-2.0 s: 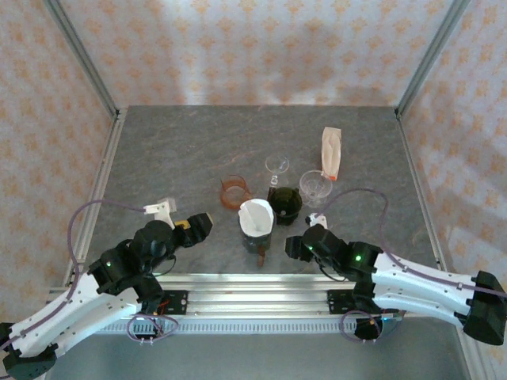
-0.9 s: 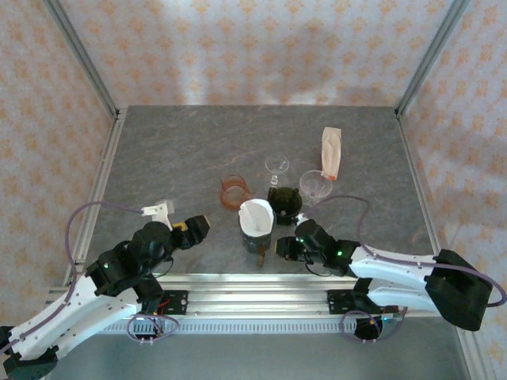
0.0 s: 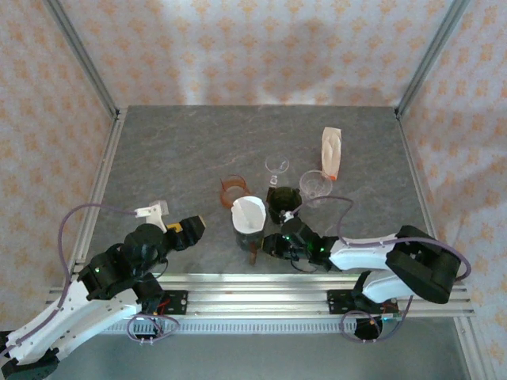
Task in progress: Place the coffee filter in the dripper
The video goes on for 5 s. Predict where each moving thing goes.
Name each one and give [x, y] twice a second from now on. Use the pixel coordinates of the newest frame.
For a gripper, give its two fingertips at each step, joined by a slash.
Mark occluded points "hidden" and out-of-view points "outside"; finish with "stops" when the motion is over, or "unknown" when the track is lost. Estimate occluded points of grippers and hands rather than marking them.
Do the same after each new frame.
dark carafe with white filter and wooden handle: [249, 225] [233, 217] [225, 213] [217, 209] [209, 205] [210, 195] [211, 184] [211, 179] stops
amber glass pitcher: [234, 193] [235, 193] [235, 193] [235, 193] [235, 193] [237, 189] [241, 182] stops
robot's left gripper: [180, 225]/[201, 219] [175, 226]/[192, 220] [194, 241]/[200, 238] [204, 231]/[204, 231] [203, 225]/[203, 225] [205, 216]/[205, 216] [205, 204]/[205, 204] [206, 199]/[206, 199] [196, 203]/[196, 203] [182, 214]/[186, 209] [180, 224]/[193, 208]
robot's right gripper: [263, 244]/[267, 245] [248, 236]/[252, 237] [241, 231]/[245, 233] [235, 227]/[238, 228] [228, 221]/[232, 223] [229, 211]/[232, 213] [228, 200]/[231, 203] [227, 197]/[233, 201] [228, 202]/[235, 207] [238, 211]/[248, 216] [258, 189]/[271, 192]

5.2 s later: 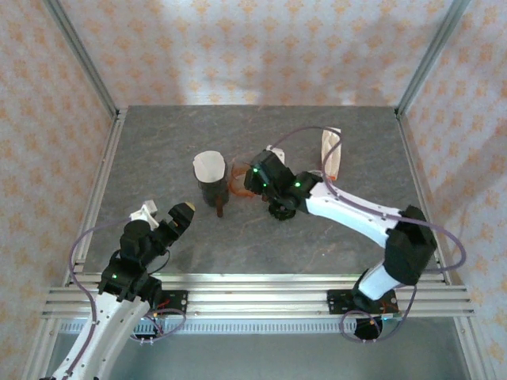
amber glass pitcher: [242, 180] [242, 180] [242, 180] [241, 180] [240, 178] [244, 182] [251, 197] [258, 212] [266, 237] [267, 244] [268, 245]
robot's left gripper: [180, 221]/[192, 207] [179, 223]/[192, 208] [177, 225]/[191, 210] [177, 226]/[190, 210] [176, 226]/[189, 210] [176, 226]/[189, 210] [175, 224]/[188, 208] [180, 223]/[194, 209] [201, 228]/[216, 218] [199, 226]/[214, 215] [198, 225]/[213, 215]
robot's right gripper: [251, 178]/[263, 180] [245, 171]/[255, 174] [248, 172]/[258, 176] [249, 175]/[255, 177] [254, 175]/[254, 175] [259, 163]/[259, 163] [272, 140]/[272, 140] [282, 186]/[282, 186] [283, 227]/[283, 227] [280, 232]/[280, 232] [276, 233]/[284, 231]

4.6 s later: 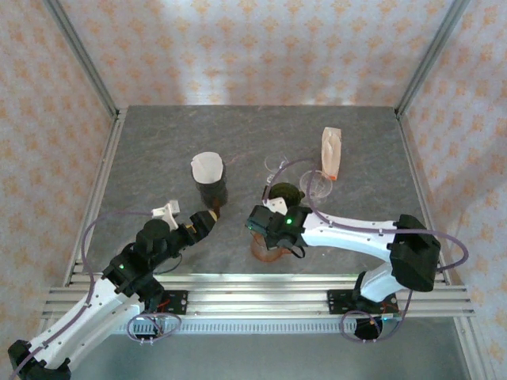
dark green dripper: [284, 200] [284, 200] [284, 200] [284, 200] [282, 201] [279, 205] [273, 215] [268, 225] [268, 230] stops
robot's left gripper: [199, 226]/[214, 215] [198, 225]/[213, 215] [193, 226]/[210, 215] [190, 226]/[207, 215] stops
robot's right gripper: [280, 232]/[280, 232] [275, 231]/[287, 228] [285, 179]/[302, 181] [294, 200]/[310, 205] [292, 201]/[302, 205] [296, 200]/[297, 201] [304, 200]/[304, 200] [282, 218]/[283, 218] [282, 225]/[283, 225] [276, 225]/[289, 226] [298, 197]/[315, 200]

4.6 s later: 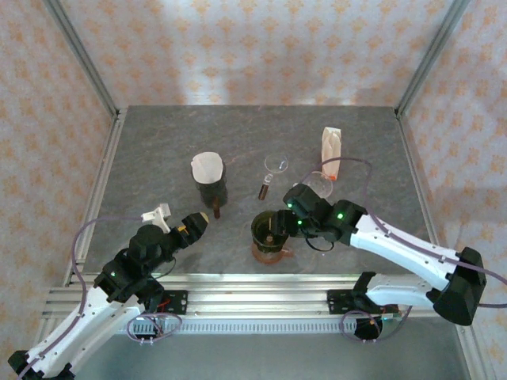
robot's right gripper: [275, 224]/[292, 225] [313, 181]/[327, 185] [330, 144]/[338, 147] [330, 142]/[337, 143] [329, 144]/[335, 144] [328, 145]/[334, 145] [328, 143]/[333, 143] [333, 141]/[337, 142] stops

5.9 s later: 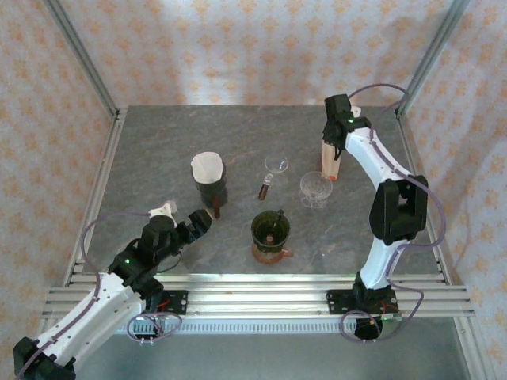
white paper coffee filter: [332, 146] [332, 146] [332, 146] [332, 146] [331, 143] [322, 161] [312, 180] [287, 206] [280, 217] [274, 228] [275, 228]
robot's left gripper: [191, 227]/[209, 215] [190, 226]/[208, 214] [189, 227]/[207, 214] [190, 228]/[207, 215] [190, 228]/[207, 215] [191, 228]/[208, 215] [194, 216]/[209, 207] [199, 216]/[216, 209] [209, 220]/[227, 214] [213, 216]/[229, 211] [221, 217]/[234, 214]
robot's right gripper: [336, 137]/[343, 139] [331, 144]/[338, 146] [333, 142]/[338, 144] [336, 143]/[336, 143] [341, 138]/[341, 138] [353, 135]/[353, 135] [330, 158]/[330, 158] [295, 202]/[295, 202] [282, 216]/[282, 216] [263, 214]/[263, 214] [259, 215]/[272, 211]

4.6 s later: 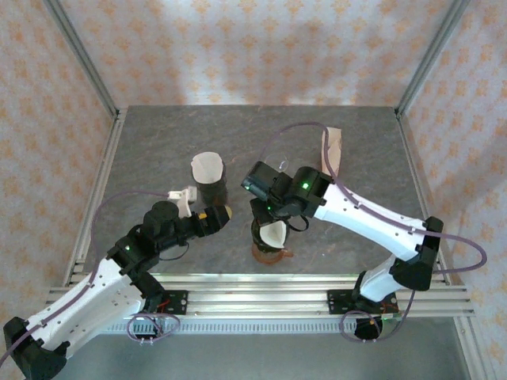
robot's left gripper: [214, 216]/[230, 211] [226, 219]/[239, 217] [247, 217]/[261, 221] [252, 220]/[262, 224] [247, 223]/[258, 226] [239, 223]/[256, 226] [240, 220]/[256, 223] [234, 218]/[254, 221] [241, 221]/[257, 224] stops
robot's right gripper: [264, 212]/[264, 212] [261, 214]/[275, 210] [283, 214]/[297, 212] [284, 214]/[298, 212] [287, 217]/[289, 217] [284, 221]/[284, 221] [284, 221]/[284, 221] [284, 221]/[284, 221] [285, 222]/[285, 222] [280, 221]/[294, 219] [281, 231]/[299, 228]

